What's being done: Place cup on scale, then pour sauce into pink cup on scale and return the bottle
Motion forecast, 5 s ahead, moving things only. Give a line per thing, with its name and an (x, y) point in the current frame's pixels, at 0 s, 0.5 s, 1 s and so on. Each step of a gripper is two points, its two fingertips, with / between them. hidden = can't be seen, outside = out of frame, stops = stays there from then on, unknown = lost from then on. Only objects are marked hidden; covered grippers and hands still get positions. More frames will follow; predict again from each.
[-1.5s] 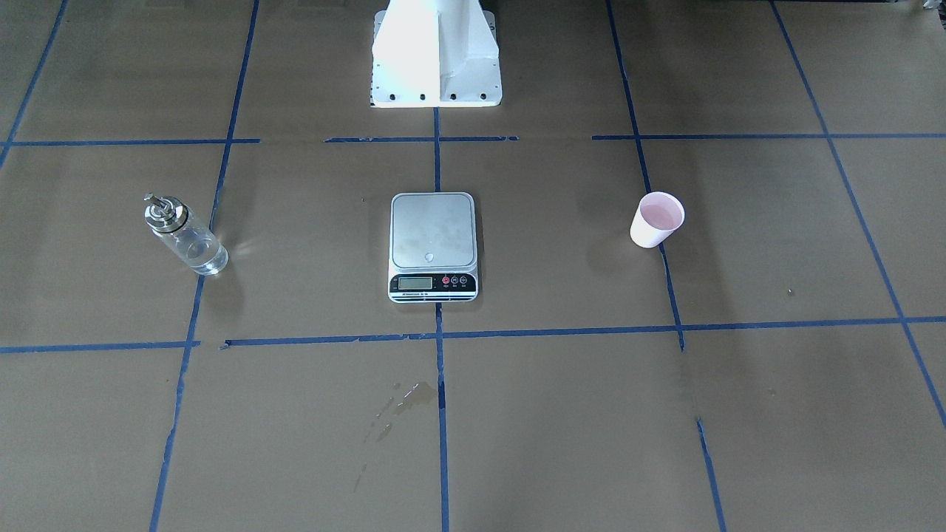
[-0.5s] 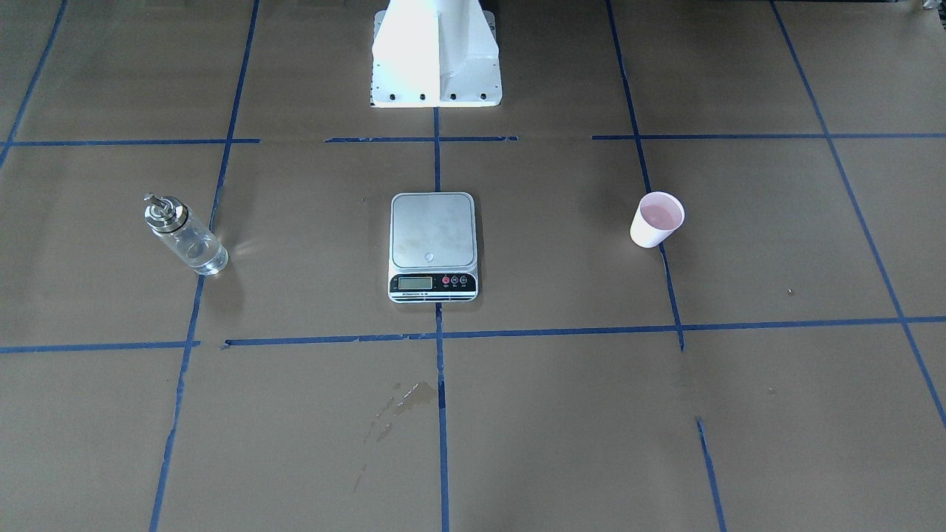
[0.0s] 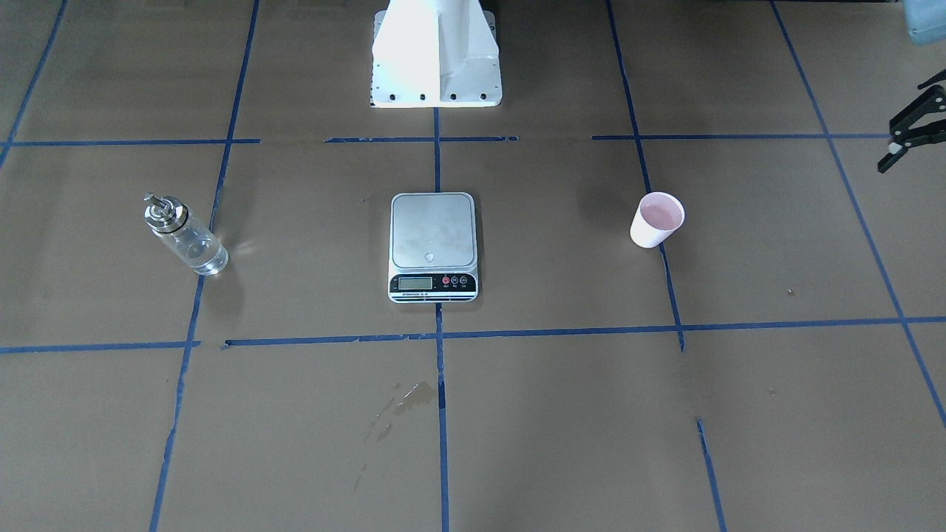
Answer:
pink cup: (656, 219) (656, 219) (656, 219) (656, 219) (656, 219) (656, 219) (656, 219) (644, 215) (588, 211) (532, 208) (477, 207)
robot's left gripper: outside/(883, 172) (868, 225)/(805, 200) (801, 220)/(746, 209) (738, 211)/(688, 212) (715, 209)/(668, 213) (706, 208)/(660, 212) (692, 210)/(651, 213) (673, 214)/(670, 214) (664, 206)/(662, 206) (567, 193)/(565, 193) (466, 194)/(464, 195)

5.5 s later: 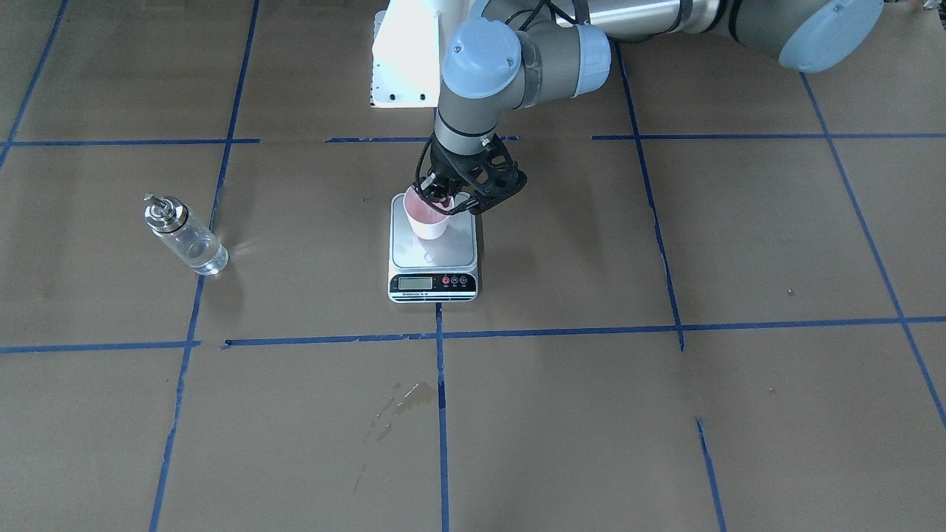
robot's left gripper: (447, 199)/(446, 200) (453, 200)/(447, 203) (467, 176)/(423, 191) (495, 160)/(440, 174) (575, 178)/(515, 190) (710, 200)/(643, 208) (864, 214)/(788, 216) (917, 218)/(839, 215) stops
robot's right gripper: outside outside outside outside outside (75, 99)/(5, 101) (141, 131)/(76, 130) (183, 165)/(122, 161) (198, 210)/(139, 206) (220, 222)/(162, 220) (220, 232)/(161, 228)

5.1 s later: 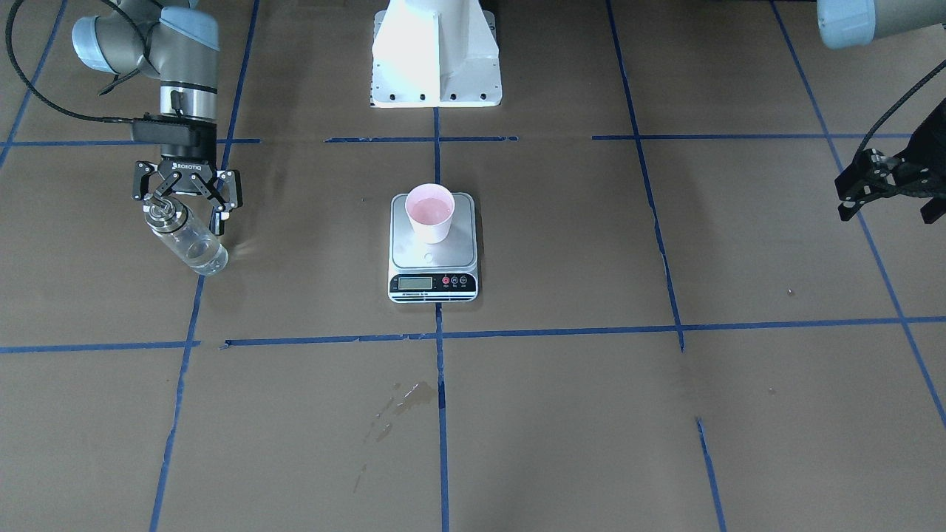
clear glass bottle with metal spout: (186, 236) (196, 229) (206, 221) (220, 214) (248, 206) (263, 206) (276, 207) (289, 208) (301, 210) (313, 212) (318, 211)
robot's left gripper: (921, 219)/(844, 215) (924, 219)/(846, 215) (922, 217)/(845, 214) (929, 216)/(852, 212) outside/(875, 209) outside/(898, 210) outside/(935, 218) outside stops
robot's right gripper: (218, 233)/(159, 230) (213, 247)/(154, 242) (216, 249)/(172, 247) (252, 222)/(205, 226) (280, 216)/(232, 221) (279, 223)/(238, 222) (293, 222)/(258, 216) (306, 221)/(281, 211) (323, 230)/(305, 218) (325, 229)/(317, 214) (323, 223)/(324, 204)

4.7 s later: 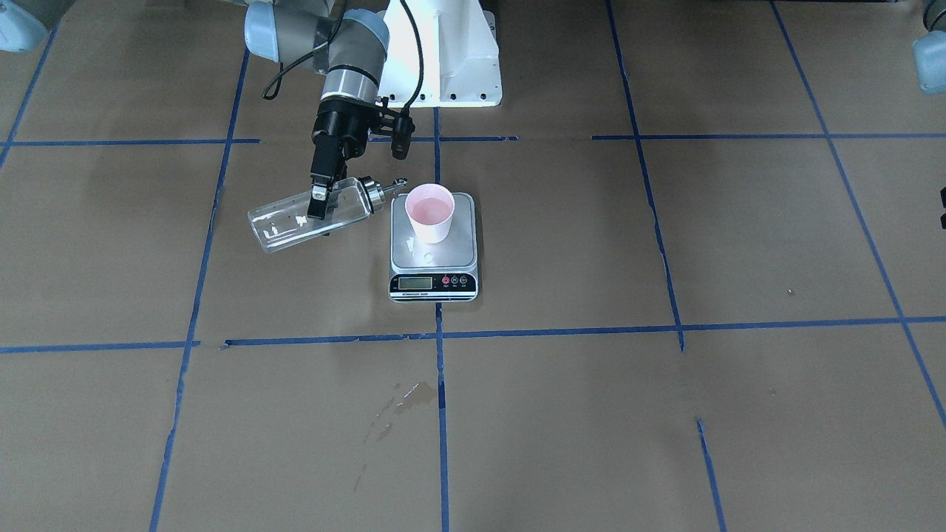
clear glass bottle with metal spout: (316, 213) (318, 210) (320, 207) (322, 204) (325, 204) (328, 204) (325, 202) (309, 194) (292, 187) (265, 193) (237, 200)
robot's right gripper: (324, 227)/(319, 210) (322, 222)/(326, 203) (320, 219)/(330, 200) (323, 216)/(336, 197) (329, 216)/(336, 197) (333, 219)/(332, 200) (340, 217)/(324, 201) (345, 213)/(315, 202) (317, 199)/(274, 194) (280, 206)/(234, 205) (254, 219)/(210, 217)

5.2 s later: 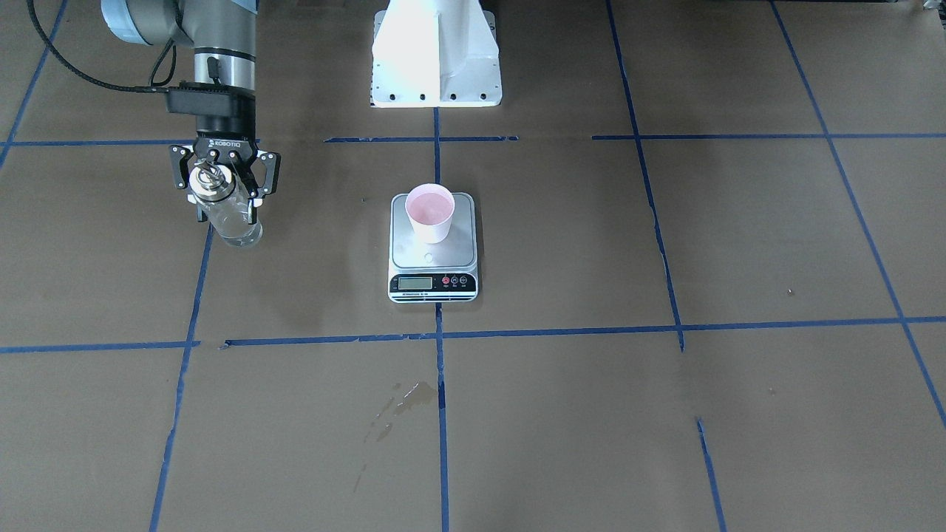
clear glass bottle with metal spout: (226, 202) (211, 218) (199, 225) (189, 229) stops
robot's right gripper: (244, 221)/(199, 219) (226, 231)/(183, 228) (229, 244)/(188, 243) (208, 247)/(167, 245) (205, 247)/(164, 245) (207, 247)/(166, 245) (208, 246)/(165, 245) (218, 233)/(161, 232) (214, 200)/(157, 194) (216, 156)/(157, 145) (191, 99)/(122, 92)

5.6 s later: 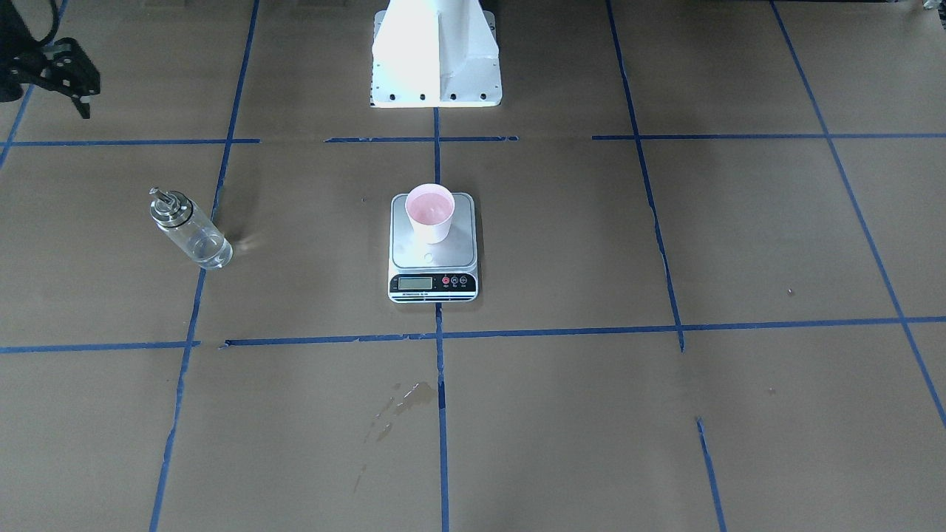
robot's right gripper: (92, 104)/(7, 107) outside outside outside outside outside outside stops

